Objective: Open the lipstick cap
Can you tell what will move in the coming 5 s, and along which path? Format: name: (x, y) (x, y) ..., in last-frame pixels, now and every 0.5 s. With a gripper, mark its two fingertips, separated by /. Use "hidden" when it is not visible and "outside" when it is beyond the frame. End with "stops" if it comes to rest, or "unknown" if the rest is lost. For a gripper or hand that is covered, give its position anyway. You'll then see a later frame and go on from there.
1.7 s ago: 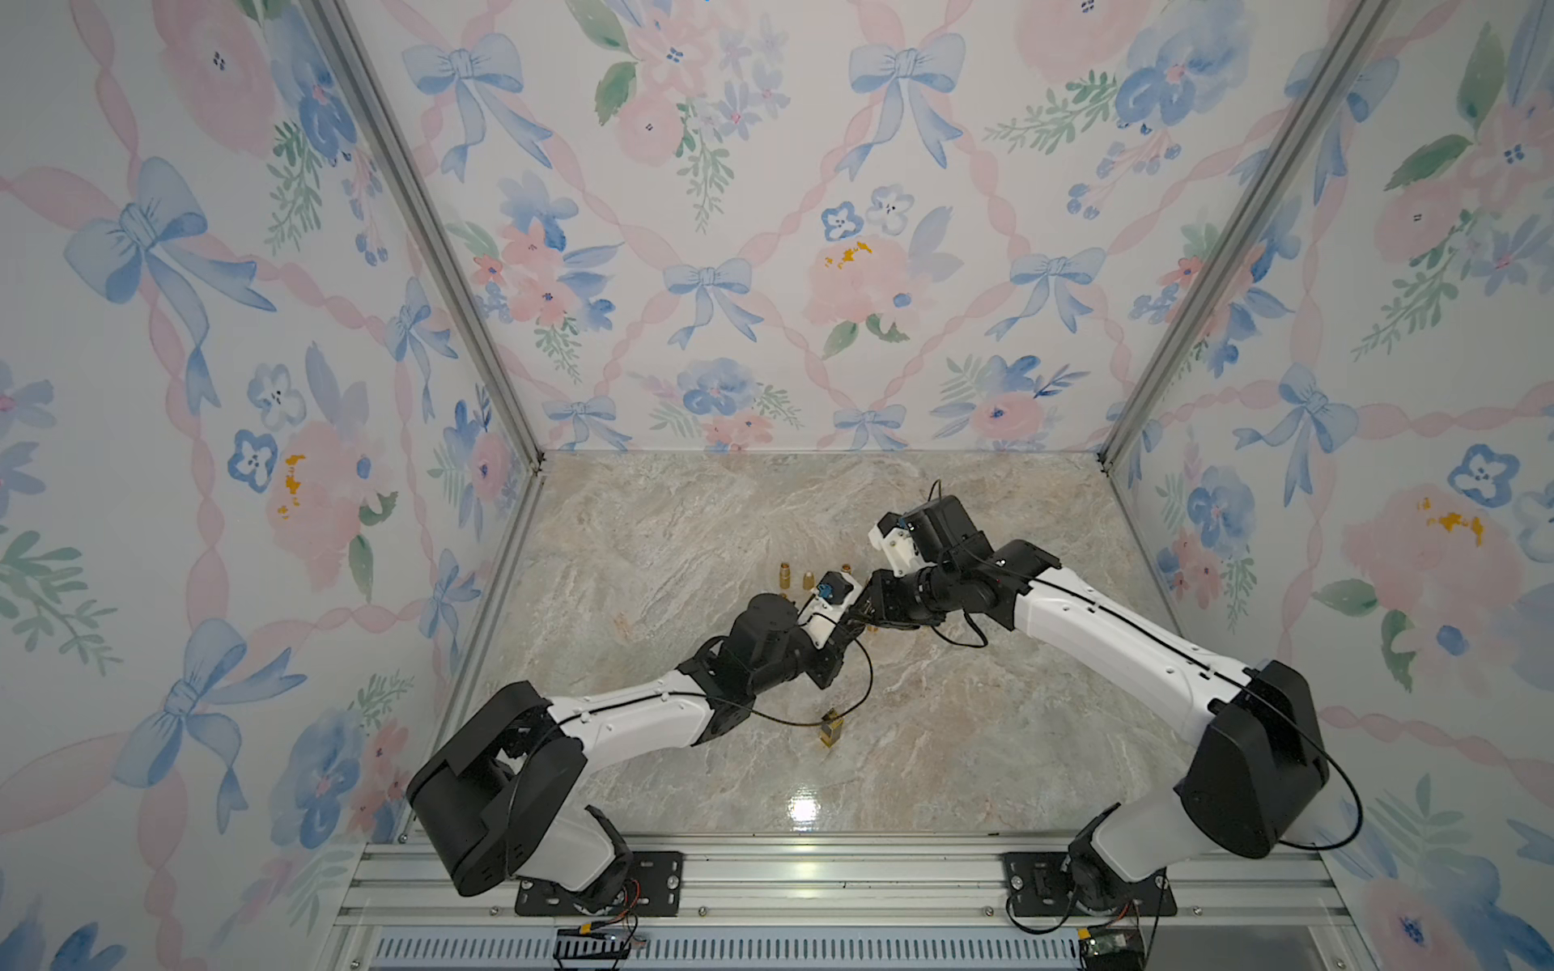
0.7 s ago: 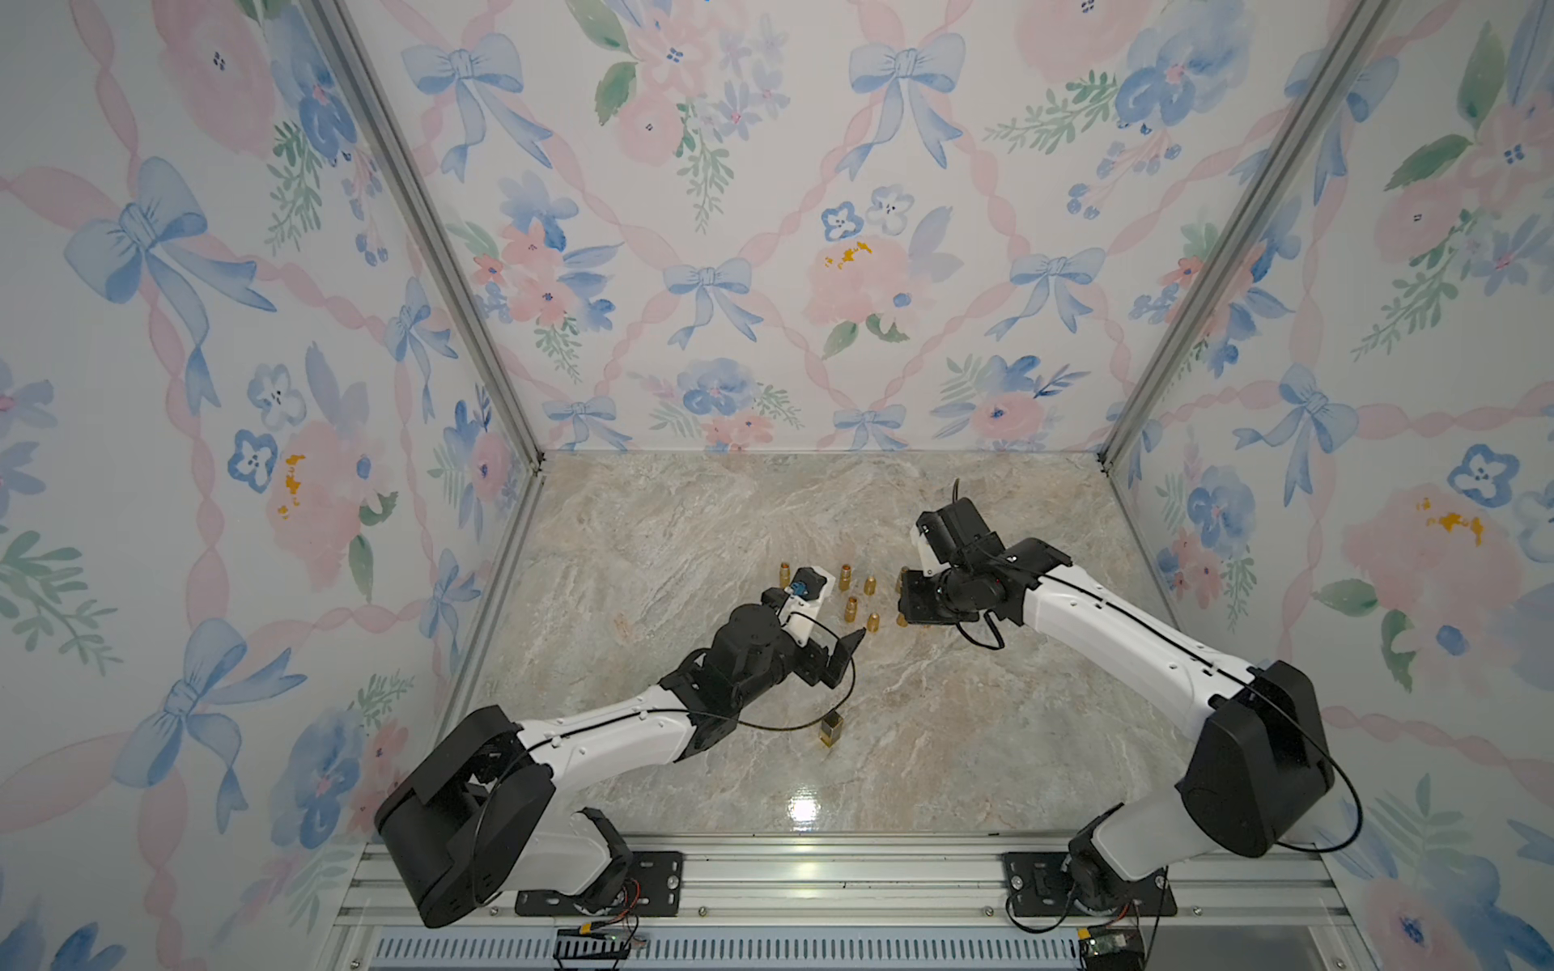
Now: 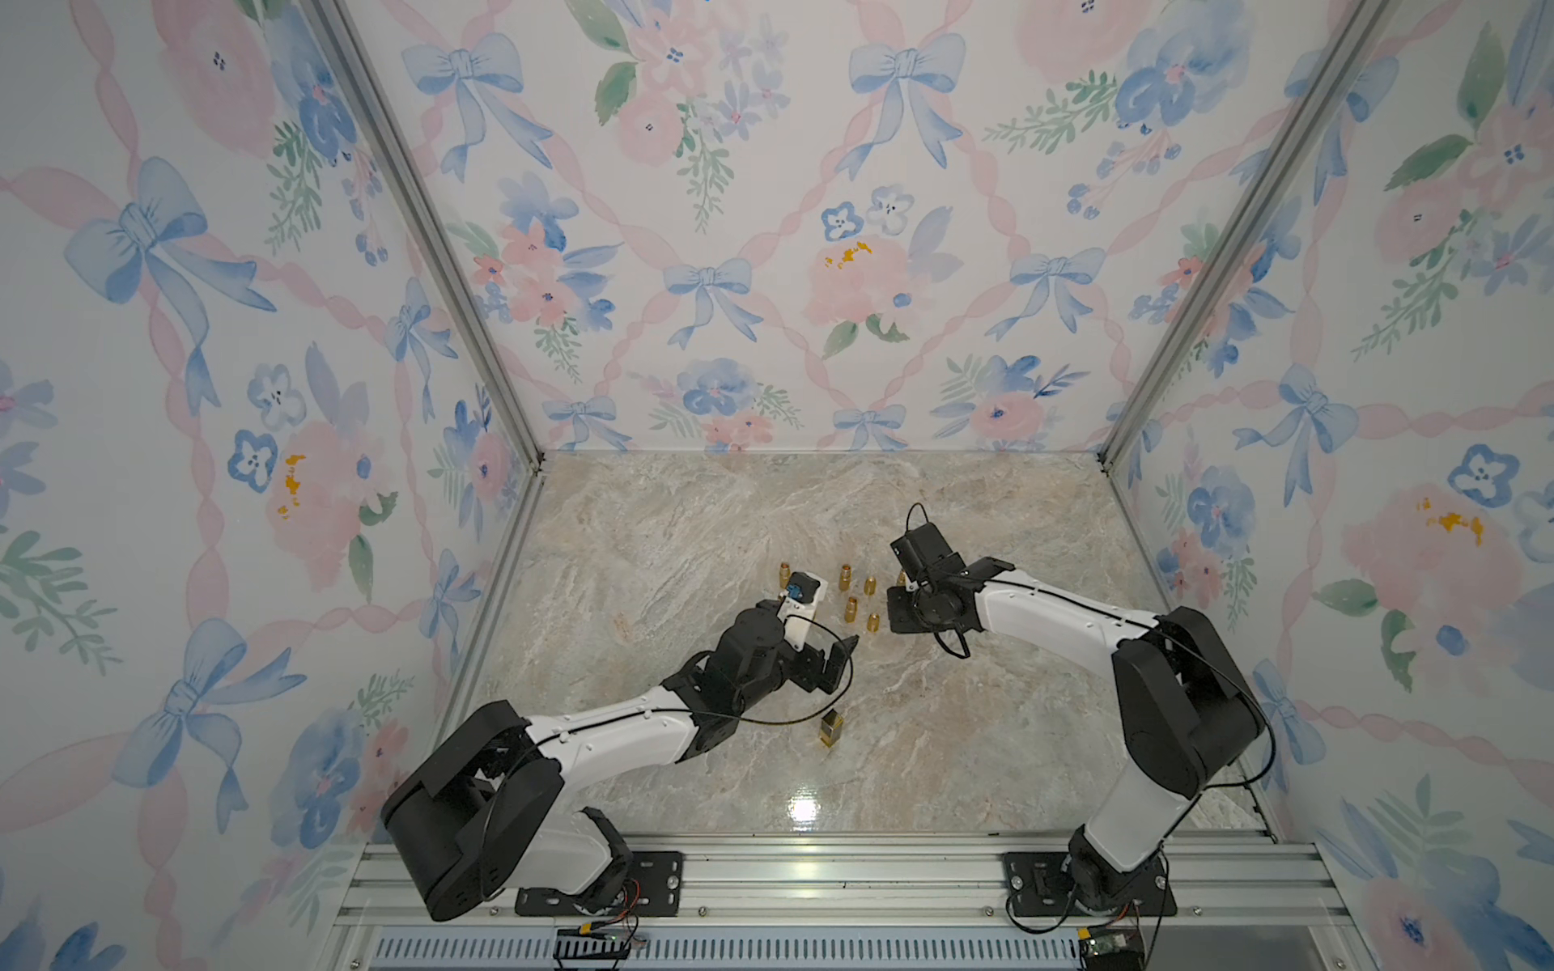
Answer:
square black and gold lipstick cap: (830, 723) (830, 723) (830, 723) (830, 723) (830, 723) hidden hidden hidden hidden hidden (874, 668)
square gold lipstick base: (830, 733) (830, 733) (830, 733) (830, 733) (830, 733) (830, 733) hidden hidden hidden hidden (869, 678)
robot's left gripper: (804, 607)/(857, 640) (808, 603)/(860, 635) (806, 603)/(858, 635) (802, 606)/(855, 638) (776, 615)/(832, 641) (748, 633)/(806, 649) (728, 639)/(787, 648) (726, 639)/(784, 647) (726, 641)/(785, 649) (741, 644)/(799, 663) (807, 663)/(845, 704)
robot's right gripper: (900, 615)/(909, 615) (900, 616)/(910, 615) (896, 617)/(913, 615) (890, 607)/(917, 604) (865, 629)/(900, 618) (820, 719)/(860, 704) (814, 728)/(847, 717) (821, 729)/(841, 721) (828, 725)/(844, 719) (844, 692)/(859, 688) (869, 661)/(883, 661)

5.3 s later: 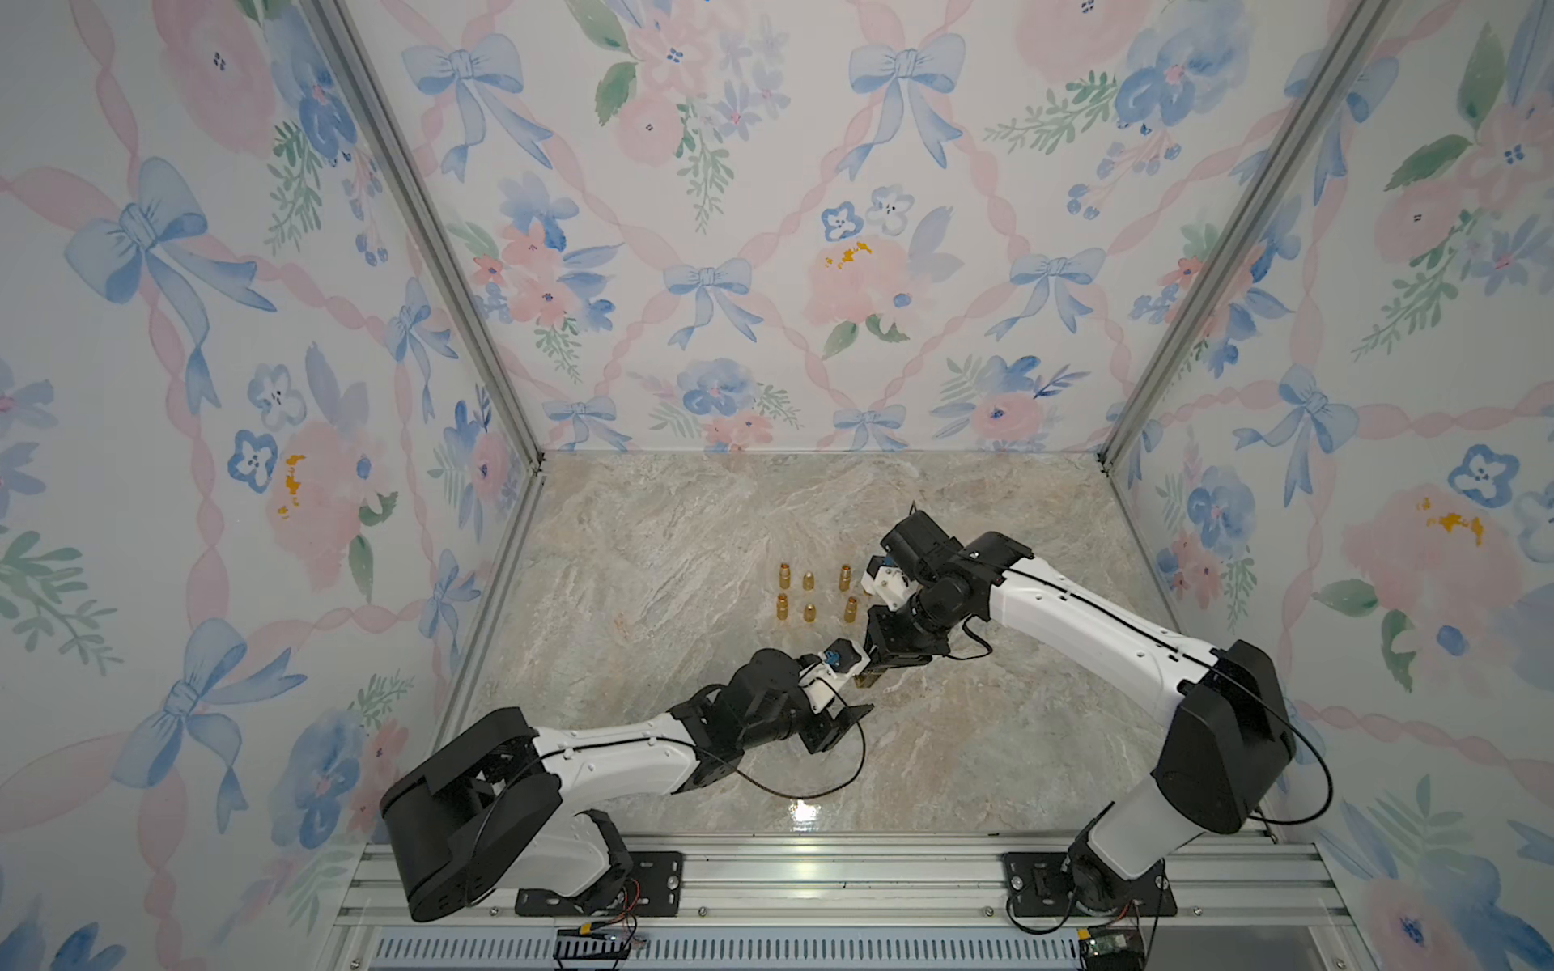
square black and gold lipstick cap: (872, 670) (872, 668) (872, 660) (874, 654) (874, 652) (874, 651) (882, 644) (894, 647) hidden hidden hidden
square gold lipstick base: (864, 680) (862, 680) (862, 672) (862, 668) (862, 667) (862, 666) (865, 658) (843, 663) (828, 664) (817, 663) (813, 661)
robot's left gripper: (847, 672)/(870, 709) (862, 675)/(872, 691) (861, 670)/(870, 684) (858, 671)/(867, 684) (855, 673)/(864, 686) (855, 670)/(865, 682) (855, 663)/(865, 676) (827, 674)/(837, 686) (814, 669)/(824, 680) stops
robot's right gripper: (863, 664)/(876, 664) (860, 670)/(873, 670) (858, 659)/(881, 660) (864, 656)/(883, 656) (864, 658)/(877, 656) (866, 653)/(878, 651) (878, 637)/(890, 636) (893, 634)/(905, 634) (881, 655)/(895, 656) (876, 666)/(889, 666) (869, 671)/(890, 672)

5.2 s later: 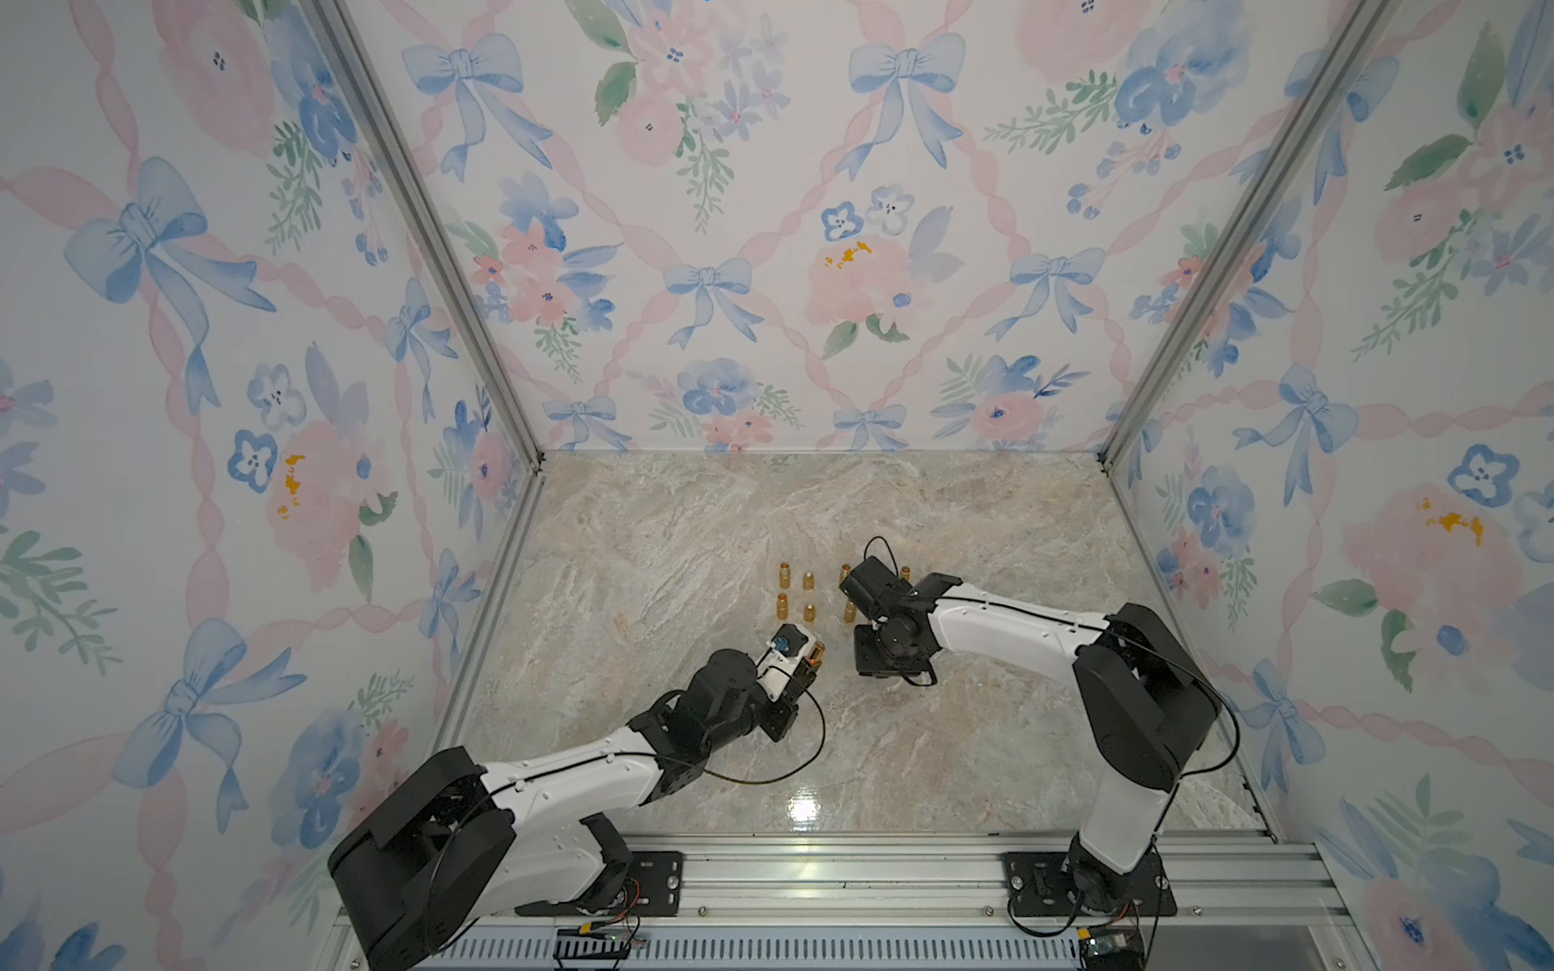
square gold lipstick base: (813, 660) (825, 655) (835, 653) (832, 653) (830, 654) (828, 655) (831, 652) (835, 648) hidden hidden (845, 665)
robot's left gripper: (802, 666)/(813, 677) (816, 664)/(826, 675) (831, 660)/(841, 672) (829, 660)/(839, 672) (825, 662)/(835, 674) (824, 663)/(834, 675) (830, 657)/(840, 669) (827, 642)/(848, 667) (786, 647)/(819, 676) (764, 638)/(806, 664) (740, 618)/(796, 643)
robot's right gripper: (864, 666)/(889, 666) (867, 641)/(902, 639) (831, 665)/(861, 663) (824, 657)/(844, 657) (823, 656)/(842, 656) (821, 658)/(835, 658) (828, 652)/(841, 651) (846, 639)/(858, 638) (841, 651)/(853, 649) (841, 663)/(853, 661) (831, 649)/(873, 641)

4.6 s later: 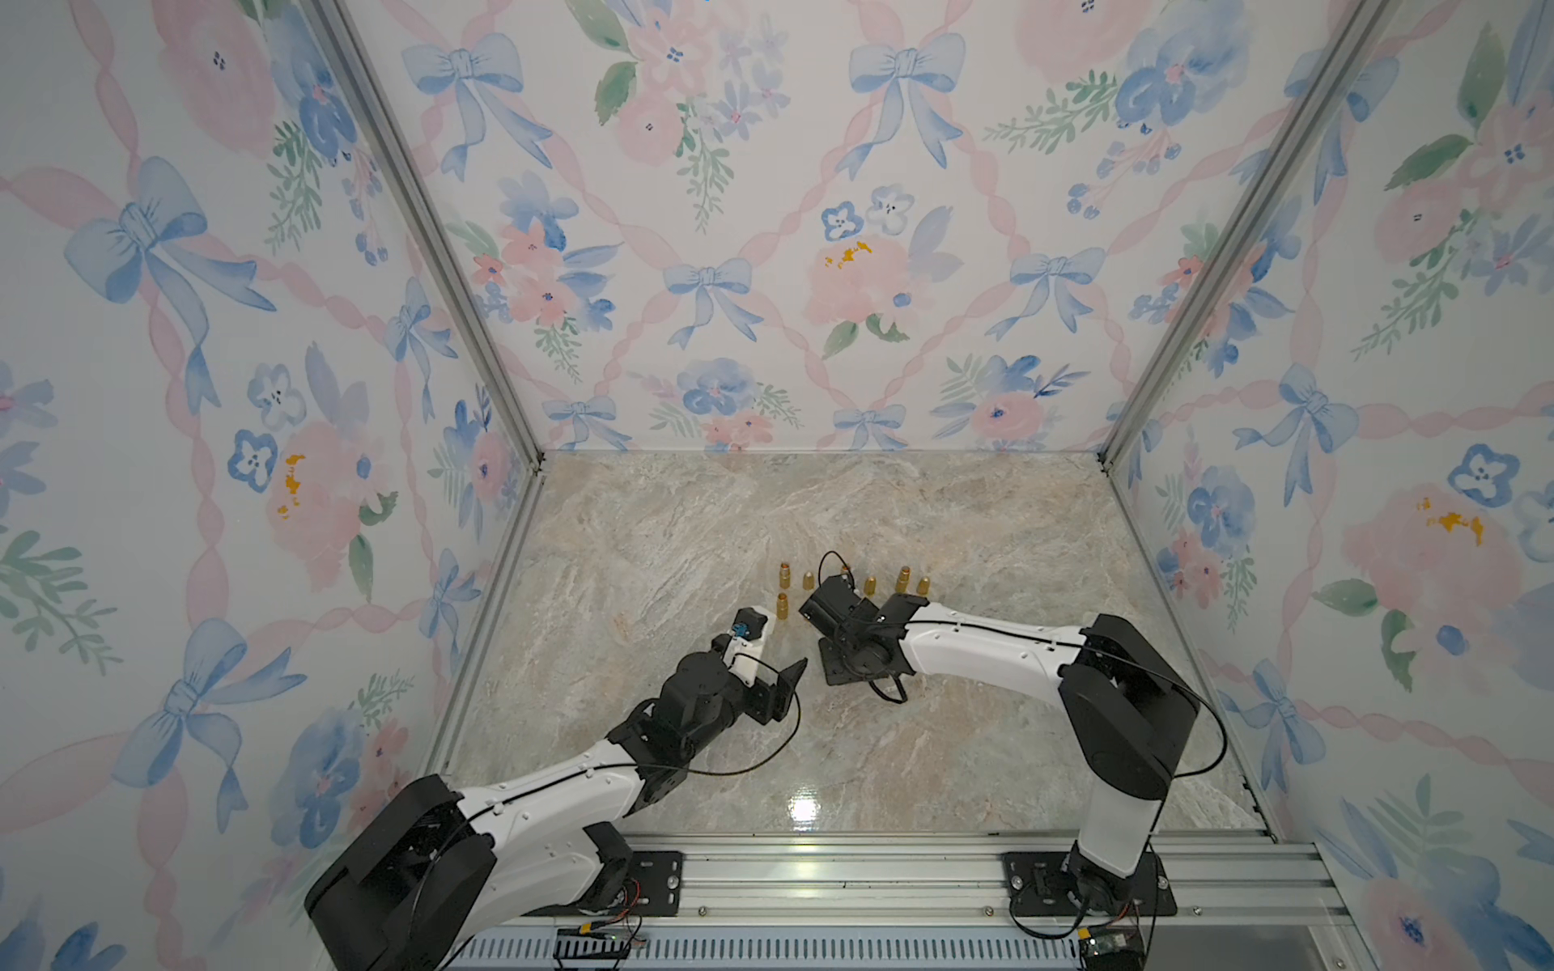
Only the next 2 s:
robot's left gripper: (763, 636)/(806, 663) (724, 602)/(784, 622) (603, 564)/(665, 549) (599, 603)/(661, 596) (595, 595)/(657, 587)
robot's right gripper: (838, 663)/(853, 661) (842, 625)/(892, 617) (1053, 603)/(1115, 629) (1018, 584)/(1079, 596) (1008, 580)/(1069, 586)

